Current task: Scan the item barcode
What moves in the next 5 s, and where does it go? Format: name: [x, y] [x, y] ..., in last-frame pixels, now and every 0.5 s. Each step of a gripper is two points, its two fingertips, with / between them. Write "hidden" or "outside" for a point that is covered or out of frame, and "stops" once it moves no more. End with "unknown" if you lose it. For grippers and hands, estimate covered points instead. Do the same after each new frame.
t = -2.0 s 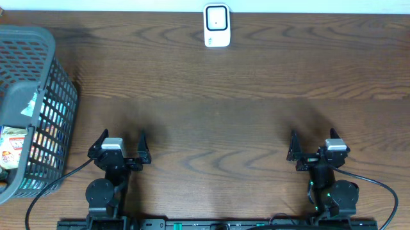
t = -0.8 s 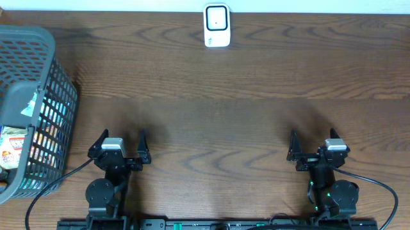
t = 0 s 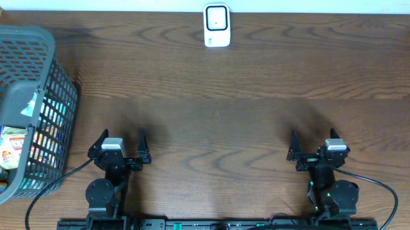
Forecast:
robot's left gripper: [108, 130]/[142, 131] [108, 127]/[142, 127] [106, 118]/[141, 124] [103, 99]/[140, 105] [102, 90]/[140, 94] [96, 84]/[134, 76] [69, 75]/[110, 61] outside/[35, 63] outside/[17, 73] outside/[21, 74] outside/[23, 77]

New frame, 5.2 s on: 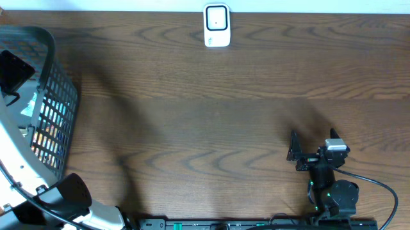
yellow snack bag: [24, 146] [24, 146] [24, 146] [24, 146] [24, 146] [24, 146] [24, 146] [24, 146] [24, 145] [18, 130] [7, 116]
robot's left gripper: outside/[21, 78] outside/[20, 78] outside/[27, 88] outside/[24, 87] outside/[26, 87] outside/[13, 92] outside/[14, 110] [19, 145]/[41, 120] [42, 151]/[52, 141] [38, 141]/[39, 140] outside

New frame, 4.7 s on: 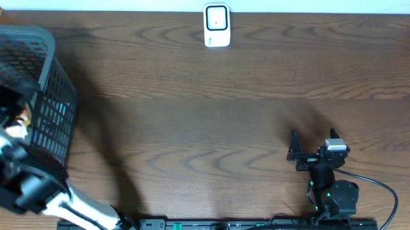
yellow snack bag: [14, 120] [2, 112] [16, 70] [74, 44] [177, 66] [200, 89] [207, 103] [213, 117] [217, 125] stops
robot's left gripper: [23, 125]/[24, 124] outside [1, 69]/[2, 68] [99, 57]/[100, 57] [180, 92]/[181, 93] [199, 108]/[201, 108] [202, 122]/[204, 122] [189, 123]/[210, 125] [128, 78]/[153, 72] [2, 97]/[35, 66] outside/[16, 81]

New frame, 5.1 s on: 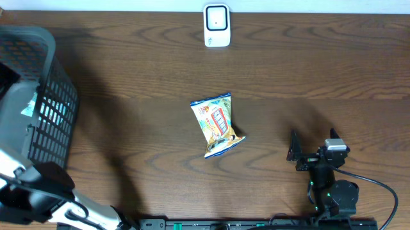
light teal soft packet: [42, 110] [42, 110] [42, 110] [42, 110] [42, 110] [42, 110] [41, 109] [34, 103] [13, 72] [139, 57] [192, 91]
robot's left gripper: outside/[19, 83] [1, 126]/[26, 98] outside/[18, 110] [1, 139]/[23, 112] [15, 133]/[34, 106] [34, 123]/[52, 98] [50, 127]/[59, 117] [42, 121]/[43, 119] outside [153, 70]/[155, 70] [178, 103]/[197, 98]

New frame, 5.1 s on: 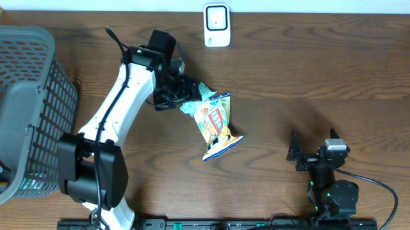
small teal tissue pack: [31, 183] [31, 183] hidden hidden hidden hidden hidden hidden hidden hidden [83, 62]
robot's left gripper: [175, 106]/[200, 99] [135, 76]/[166, 66] [4, 93]/[47, 66] outside/[11, 79] outside outside/[5, 147] [13, 182]/[30, 155] [28, 188]/[42, 165] [36, 181]/[37, 180] [0, 117]/[1, 115] [88, 65]/[90, 64]

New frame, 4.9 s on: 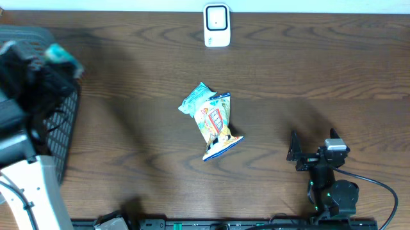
yellow snack bag: [217, 127] [217, 127] [217, 127] [224, 124] stops
small teal tissue pack: [64, 60] [160, 70] [204, 96] [230, 86] [249, 87] [259, 91] stops
robot's left gripper: [71, 68]/[73, 66] [161, 78]/[163, 78] [205, 114]/[206, 113] [233, 99]/[234, 98] [237, 82]/[245, 81] [222, 71]/[238, 69] [51, 70]/[75, 55] outside outside outside outside

